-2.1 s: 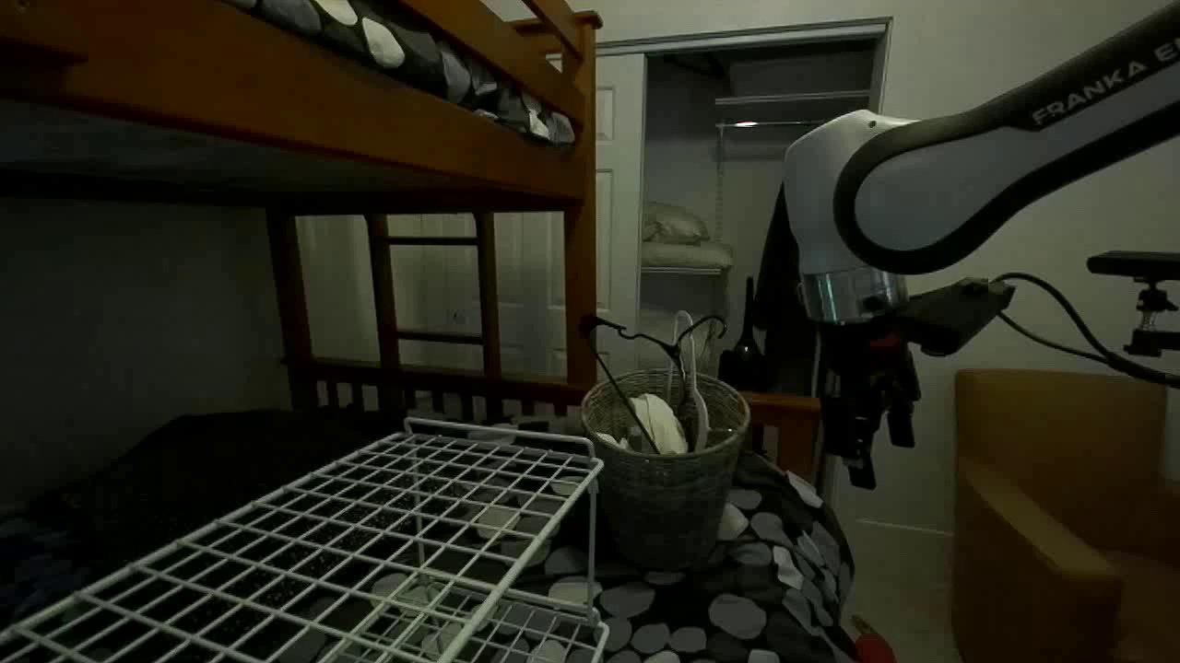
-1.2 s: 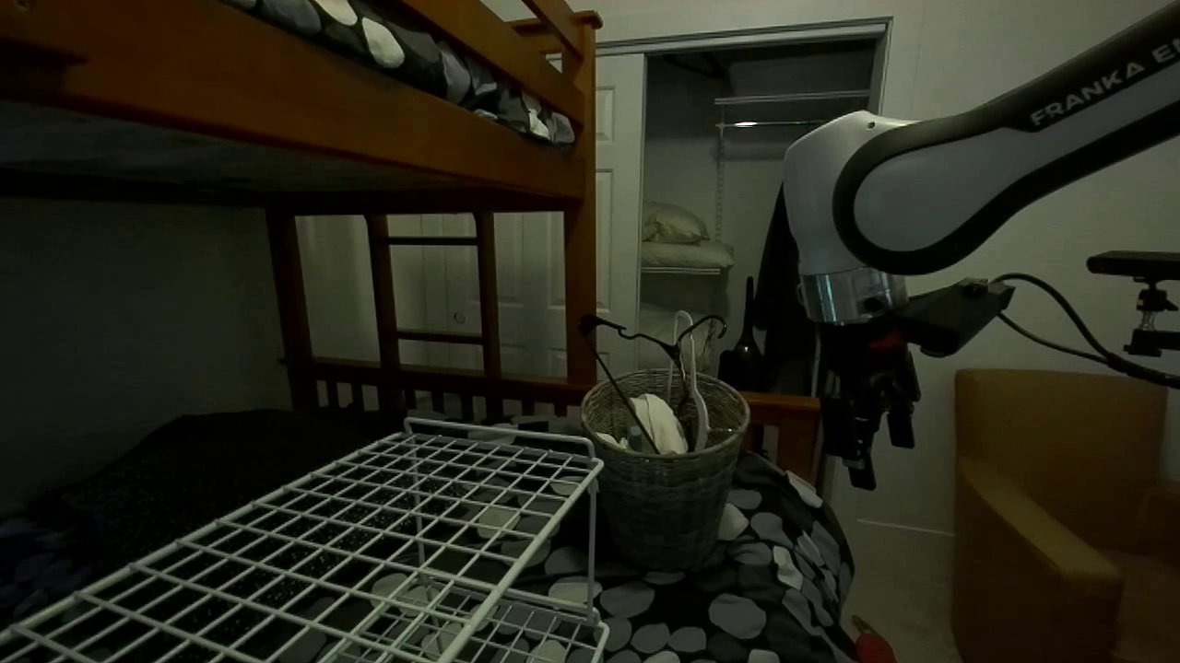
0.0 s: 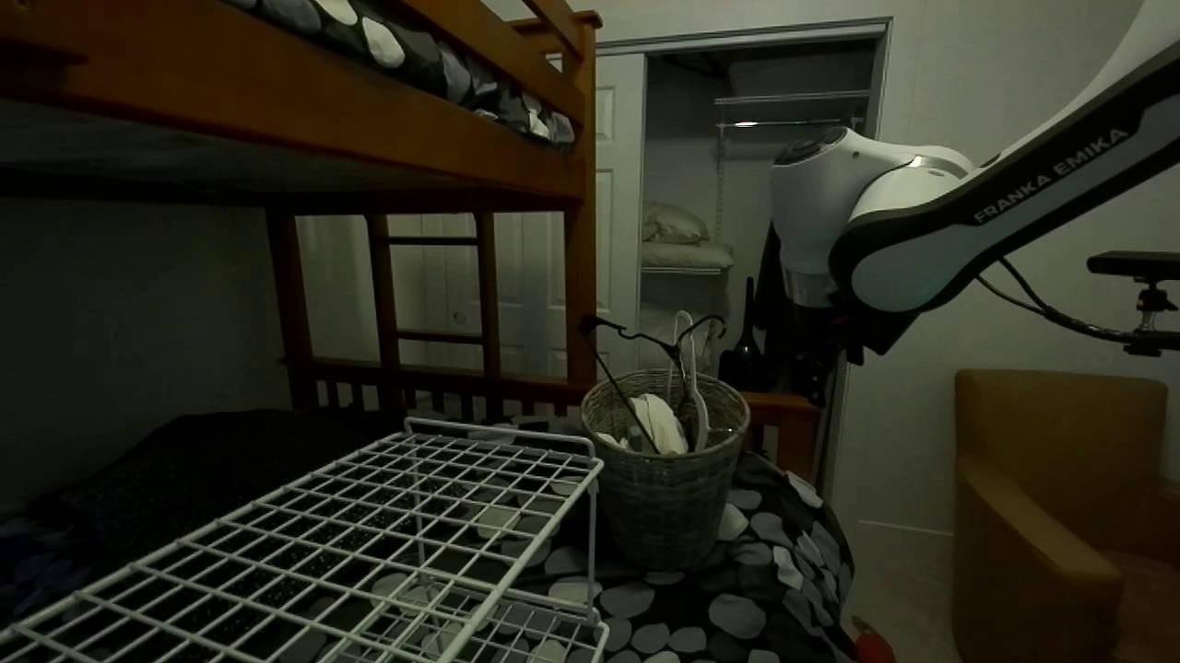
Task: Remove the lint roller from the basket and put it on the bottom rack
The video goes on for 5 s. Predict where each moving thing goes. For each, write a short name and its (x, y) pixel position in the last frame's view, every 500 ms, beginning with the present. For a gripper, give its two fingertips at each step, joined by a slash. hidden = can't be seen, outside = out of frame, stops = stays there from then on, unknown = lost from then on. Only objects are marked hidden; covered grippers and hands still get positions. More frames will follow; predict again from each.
lint roller: (642, 483) (642, 483) (642, 483) (642, 483) (642, 483) (642, 483) (642, 483) (640, 481) (642, 452) (650, 398) (651, 359)
black clothes hanger: (649, 378) (649, 378) (649, 378) (649, 378) (649, 378) (649, 378) (649, 378) (649, 378) (654, 378) (663, 378) (664, 354)
white cloth: (653, 448) (653, 448) (653, 448) (653, 448) (653, 448) (653, 448) (653, 448) (653, 448) (654, 441) (658, 428) (654, 420)
gripper: (853, 363)/(818, 403) (829, 358)/(790, 394) (730, 328)/(682, 355) (680, 384)/(635, 411) (676, 398)/(631, 424) (654, 408)/(617, 423) (654, 424)/(617, 438) (648, 428)/(623, 436) (637, 430)/(625, 434) (658, 357)/(646, 358) (676, 305)/(664, 303)

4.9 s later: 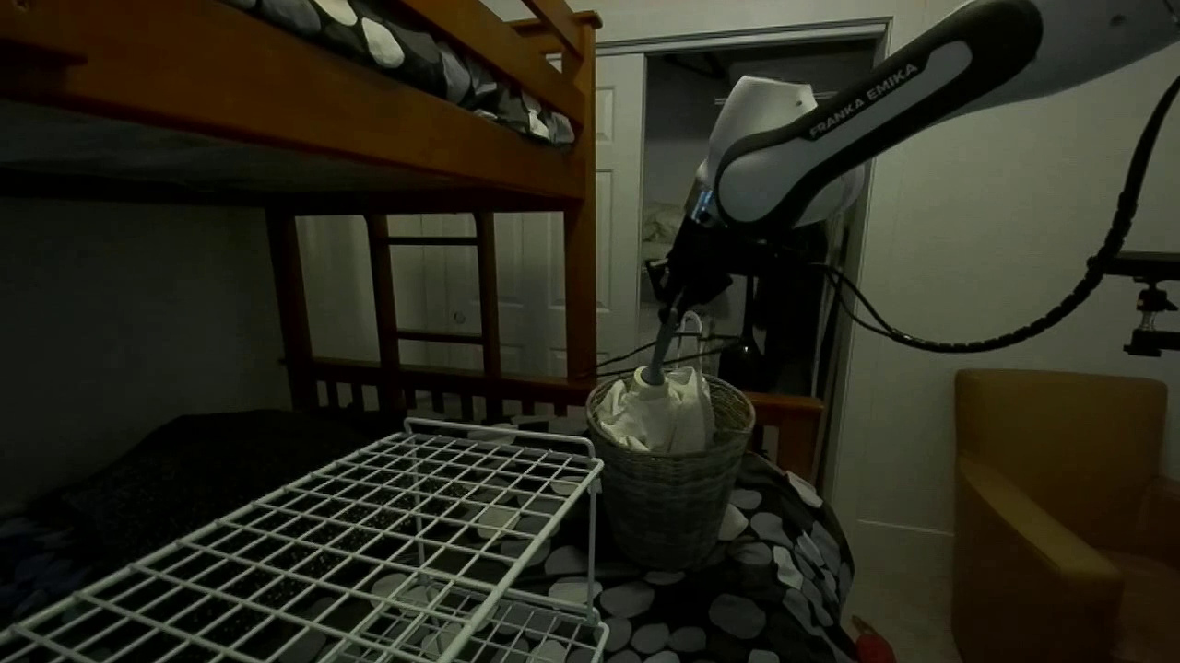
lint roller: (655, 370) (641, 328) (632, 269) (597, 289) (611, 345) (636, 410) (621, 404) (603, 393) (585, 394) (568, 430) (550, 467)
gripper: (674, 320)/(663, 319) (670, 276)/(659, 275) (670, 213)/(660, 210) (631, 218)/(622, 216) (686, 293)/(676, 290) (693, 344)/(684, 338) (702, 386)/(693, 381) (664, 325)/(659, 315) (663, 337)/(658, 327) (646, 368)/(642, 357) (619, 399)/(614, 389)

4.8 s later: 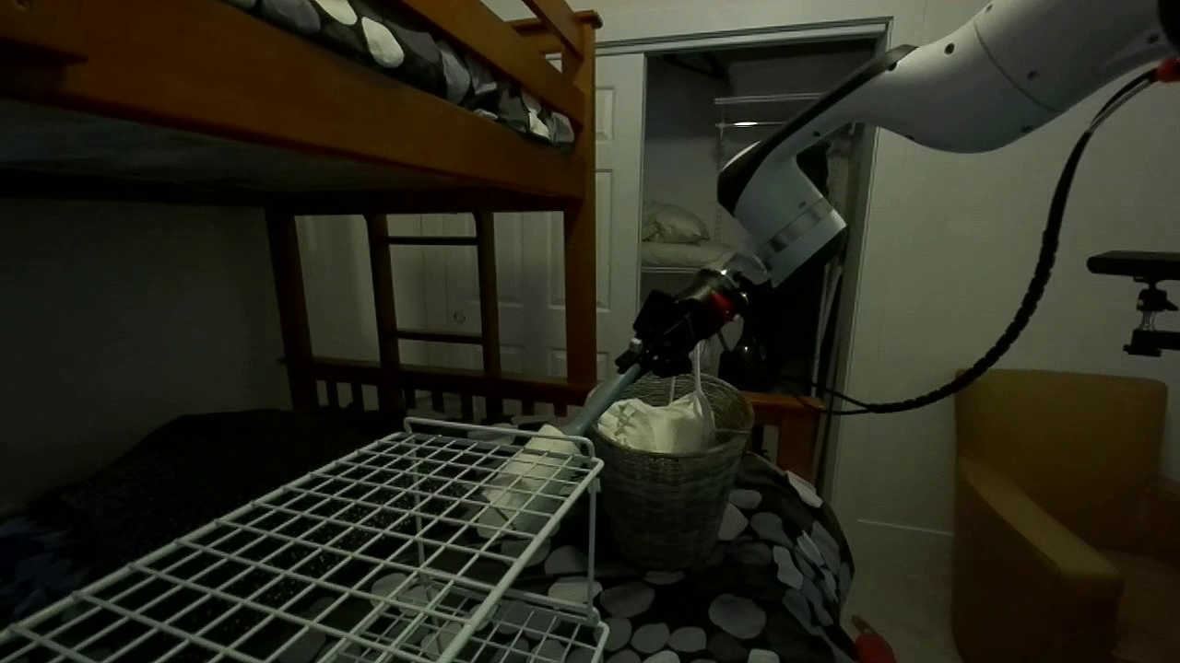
lint roller: (557, 451) (540, 491) (530, 521) (517, 556) (509, 577) (506, 587) (505, 595) (491, 599) (487, 619) (494, 633) (483, 639)
gripper: (627, 383)/(622, 372) (600, 415)/(594, 406) (583, 429)/(578, 417) (567, 453)/(562, 442) (543, 486)/(537, 476) (541, 491)/(533, 480) (545, 508)/(537, 496) (522, 505)/(511, 493) (522, 539)/(509, 528) (524, 560)/(509, 550) (534, 575)/(501, 553)

